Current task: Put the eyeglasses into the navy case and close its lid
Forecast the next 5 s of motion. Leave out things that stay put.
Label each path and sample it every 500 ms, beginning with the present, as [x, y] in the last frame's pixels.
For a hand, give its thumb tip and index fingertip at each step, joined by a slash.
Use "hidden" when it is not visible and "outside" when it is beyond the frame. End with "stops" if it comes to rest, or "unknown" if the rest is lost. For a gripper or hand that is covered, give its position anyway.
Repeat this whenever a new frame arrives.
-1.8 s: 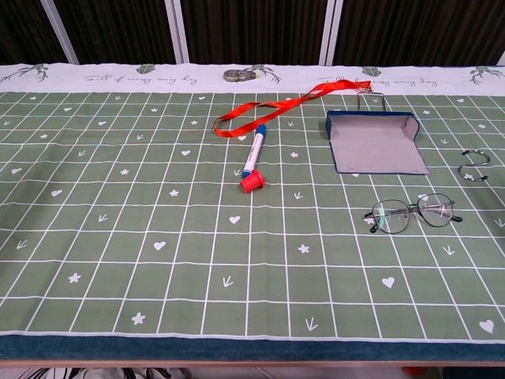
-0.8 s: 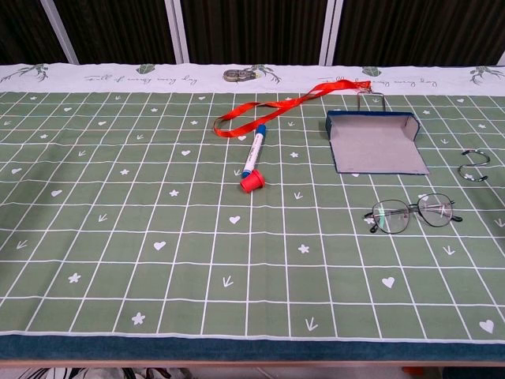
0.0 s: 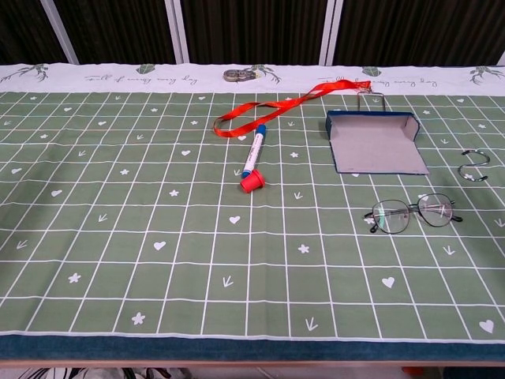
black-rimmed eyeglasses: [413, 213] [413, 213] [413, 213] [413, 213] [413, 212] [413, 211] [406, 207] [397, 178] [389, 139] [385, 127] [384, 130]
right robot hand: outside [462, 208]/[441, 176] [422, 206]/[411, 184] [413, 206]/[405, 189] [414, 208]/[408, 197] [413, 209]/[410, 203] [407, 203]/[405, 199] [397, 174]/[396, 170] [389, 135]/[388, 131] [384, 123]/[384, 119] [383, 126]/[383, 122]

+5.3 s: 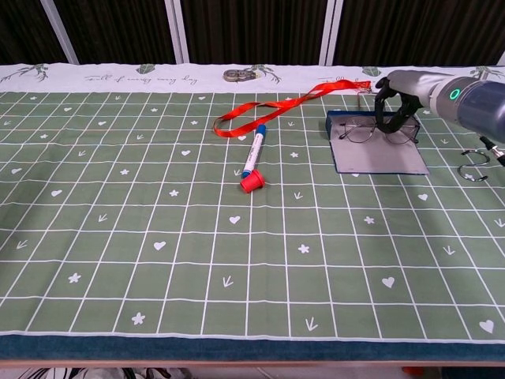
right robot hand: [380, 126]/[380, 122] [378, 134]/[376, 122] [375, 132]/[364, 87] [392, 158]/[384, 120] [404, 167]/[415, 164] [398, 166]/[410, 163] [395, 160]/[406, 157] [399, 152]/[411, 149] [398, 150]/[410, 147] [394, 156]/[406, 153] [388, 158]/[399, 154]

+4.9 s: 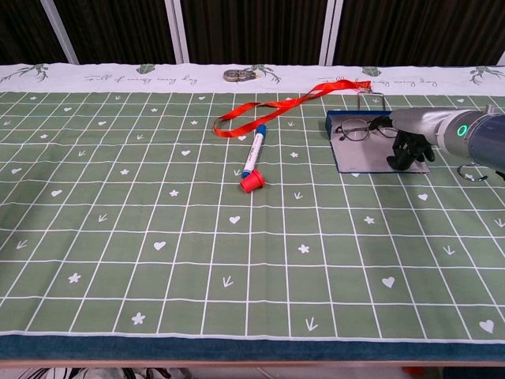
navy glasses case: [376, 141] [376, 141] [376, 140] [376, 140] [377, 140] [377, 140] [377, 140] [377, 138] [376, 133] [376, 128] [376, 127]
right robot hand: [388, 159]/[399, 156] [388, 152]/[400, 150] [387, 150]/[398, 148] [391, 165]/[388, 144] [394, 178]/[378, 135] [388, 176]/[374, 140] [386, 174]/[373, 142] [384, 171]/[372, 143] [381, 158]/[370, 138] [381, 139]/[373, 122] [379, 139]/[376, 130]

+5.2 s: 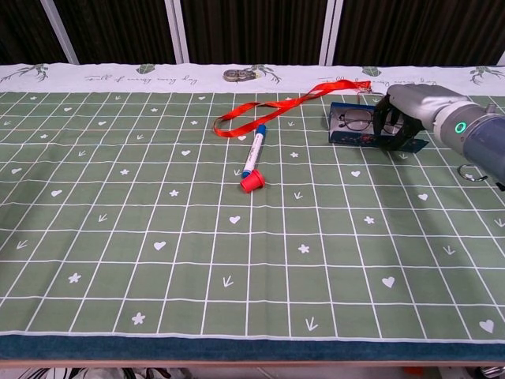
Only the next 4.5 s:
black-rimmed eyeglasses: [376, 122] [375, 124] [366, 134] [360, 142] [357, 143] [355, 141] [356, 141] [354, 140] hidden hidden
navy glasses case: [376, 127] [376, 129] [370, 136] [365, 141] [362, 141] [358, 137] stops
right robot hand: [378, 141]/[377, 135] [379, 143]/[376, 133] [377, 141]/[373, 130] [373, 138]/[371, 128] [369, 134]/[366, 125] [365, 126]/[363, 119] [362, 125]/[361, 116] [360, 123]/[358, 114] [356, 124]/[343, 84] [390, 109]/[375, 40]

